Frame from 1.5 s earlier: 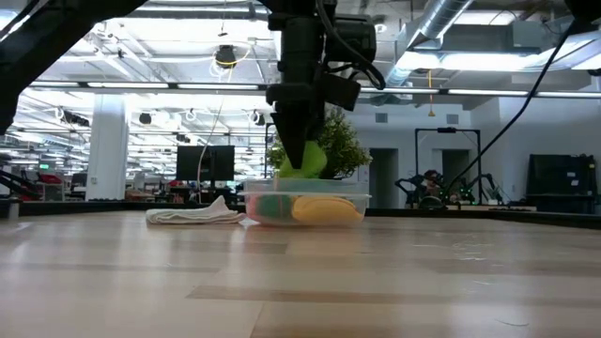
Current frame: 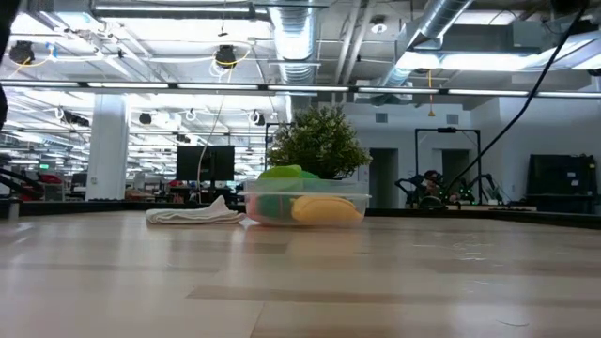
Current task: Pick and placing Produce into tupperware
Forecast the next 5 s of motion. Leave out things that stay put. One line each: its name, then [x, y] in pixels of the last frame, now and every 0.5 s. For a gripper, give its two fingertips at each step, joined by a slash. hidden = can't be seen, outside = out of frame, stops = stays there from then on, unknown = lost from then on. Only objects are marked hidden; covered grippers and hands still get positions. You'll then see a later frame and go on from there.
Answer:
robot's left gripper: outside outside outside [187, 2]/outside [169, 3]/outside [146, 30]/[116, 9] [139, 26]/[107, 4] [132, 30]/[93, 14] [140, 42]/[109, 27] [158, 53]/[137, 42] [157, 63]/[131, 54]
robot's right gripper: outside outside outside outside/[427, 18] [467, 14]/[438, 40] [475, 52]/[442, 70] [495, 49]/[463, 63] [508, 54]/[470, 67] [495, 63]/[466, 76] [499, 62]/[468, 75] [498, 67]/[468, 80]

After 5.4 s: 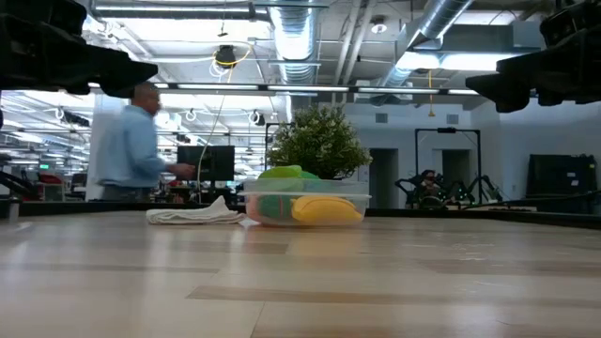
robot's left gripper: [156, 68]/[129, 59] [157, 70]/[129, 61] [159, 75]/[135, 66] [161, 81]/[140, 71] stops

